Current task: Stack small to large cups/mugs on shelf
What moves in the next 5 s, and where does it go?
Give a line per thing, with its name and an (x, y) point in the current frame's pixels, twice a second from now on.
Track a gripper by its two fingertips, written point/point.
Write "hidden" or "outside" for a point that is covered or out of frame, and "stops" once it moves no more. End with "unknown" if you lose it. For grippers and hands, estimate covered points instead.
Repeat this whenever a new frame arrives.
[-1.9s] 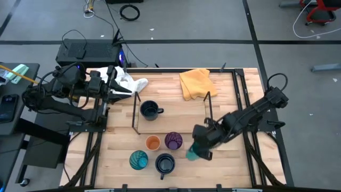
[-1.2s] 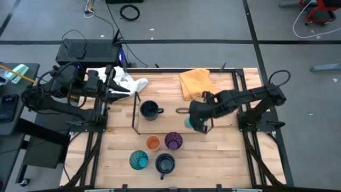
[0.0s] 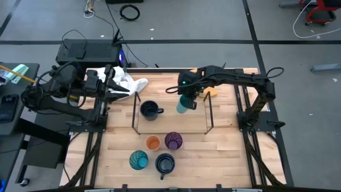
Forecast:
small teal plastic cup: (183, 105) (179, 104) (176, 102) (175, 103) stops
robot's right gripper: (186, 96)/(186, 96) (181, 95)/(181, 95) (177, 93)/(177, 93) (176, 94)/(176, 94) (175, 96)/(175, 96) (176, 95)/(176, 95) (174, 96)/(174, 96) (174, 96)/(174, 96) (176, 98)/(176, 98) stops

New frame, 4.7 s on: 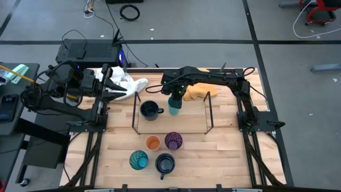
robot's left gripper: (127, 90)/(127, 94) (127, 90)/(127, 94) (127, 90)/(127, 94) (127, 90)/(127, 94) (127, 90)/(127, 94) (127, 90)/(127, 94) (127, 90)/(127, 94) (127, 93)/(126, 97) (123, 94)/(122, 99) stops
robot's right gripper: (174, 100)/(175, 98) (173, 99)/(174, 97) (172, 98)/(172, 96) (172, 100)/(173, 96) (171, 97)/(172, 93) (178, 104)/(178, 100) (189, 137)/(189, 131) (177, 149)/(177, 144) (172, 151)/(173, 145) (170, 152)/(171, 146) (173, 150)/(174, 145)

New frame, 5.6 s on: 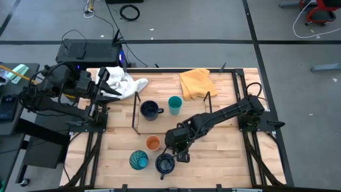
purple textured tumbler: hidden hidden hidden (179, 140) hidden hidden hidden (186, 113) (186, 109) (188, 107) (192, 103)
robot's right gripper: (176, 152)/(177, 146) (180, 152)/(180, 146) (180, 149)/(180, 149) (187, 142)/(187, 142) (190, 134)/(190, 134) (193, 136)/(193, 135) (188, 120)/(188, 120) (188, 116)/(188, 116) (188, 112)/(188, 112) (189, 111)/(189, 111) (192, 109)/(192, 109)

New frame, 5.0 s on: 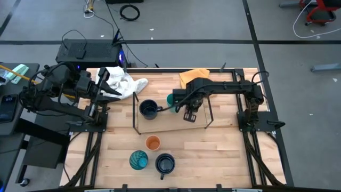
robot's left gripper: (122, 95)/(121, 99) (122, 95)/(121, 99) (122, 95)/(121, 99) (122, 95)/(121, 99) (122, 95)/(121, 100) (122, 95)/(121, 100) (122, 95)/(121, 100) (122, 95)/(120, 100) (124, 113)/(121, 117) (135, 144)/(134, 146) (142, 151)/(141, 152)
robot's right gripper: (192, 109)/(192, 109) (192, 103)/(192, 103) (194, 105)/(194, 104) (193, 106)/(194, 103) (190, 105)/(191, 102) (192, 103)/(194, 100) (201, 122)/(203, 119) (198, 151)/(201, 147) (189, 150)/(191, 147) (203, 132)/(205, 129) (214, 124)/(215, 121)

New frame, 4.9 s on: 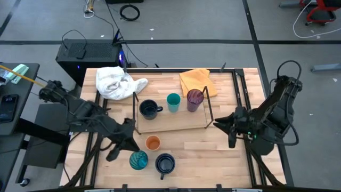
robot's left gripper: (140, 150)/(139, 152) (146, 147)/(145, 148) (148, 146)/(148, 148) (149, 149)/(148, 151) (140, 148)/(139, 152) (145, 146)/(143, 150) (153, 146)/(152, 150) (168, 151)/(164, 160) (161, 163)/(155, 173) (162, 165)/(155, 174) (165, 166)/(158, 175)

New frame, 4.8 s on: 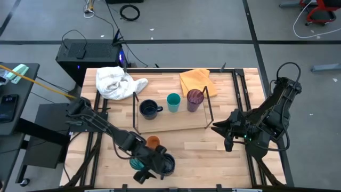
dark blue mug: (165, 164) hidden hidden hidden hidden hidden hidden hidden (181, 144) (185, 130) (179, 123)
robot's left gripper: (163, 169)/(156, 178) (169, 160)/(163, 168) (169, 168)/(164, 177) (170, 170)/(167, 178) (173, 171)/(170, 179) (172, 170)/(170, 175) (172, 171)/(172, 172) (177, 163)/(176, 164) (176, 150)/(175, 151) (180, 134)/(180, 135) (177, 128)/(177, 129)

